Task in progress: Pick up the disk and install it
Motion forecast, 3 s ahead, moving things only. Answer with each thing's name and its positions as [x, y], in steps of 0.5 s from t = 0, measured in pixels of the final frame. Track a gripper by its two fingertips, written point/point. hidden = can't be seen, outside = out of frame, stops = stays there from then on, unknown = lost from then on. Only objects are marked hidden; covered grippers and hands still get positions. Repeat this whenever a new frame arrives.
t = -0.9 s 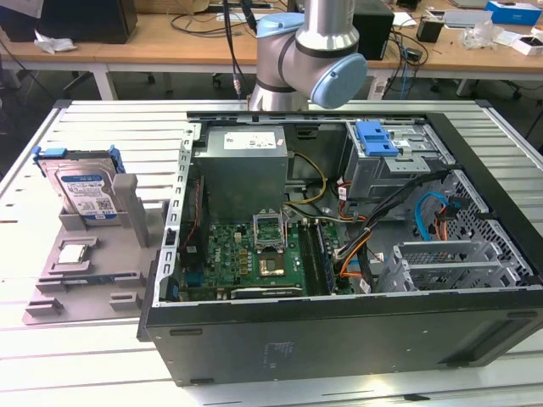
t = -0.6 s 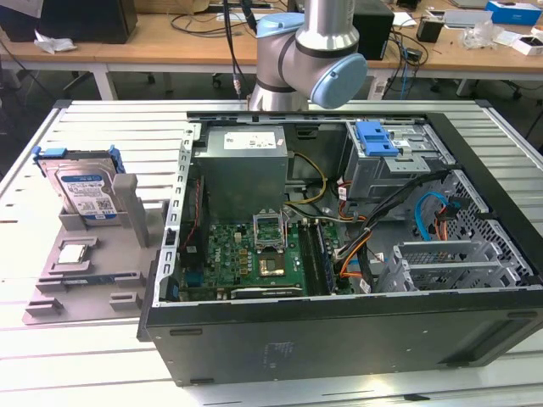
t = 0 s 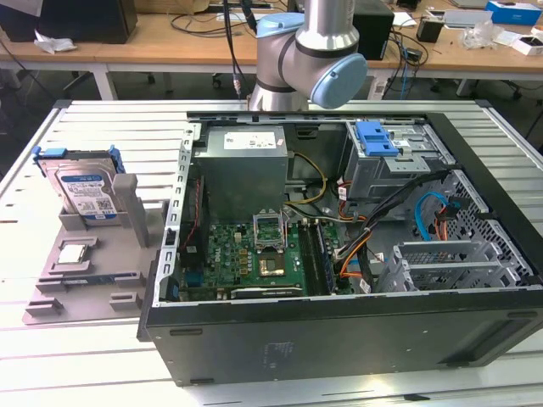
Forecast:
gripper: [3, 131]/[3, 132] [3, 131]/[3, 132] [3, 131]/[3, 132] [6, 126]/[1, 137] [7, 120]/outside [9, 121]/outside [12, 123]/outside

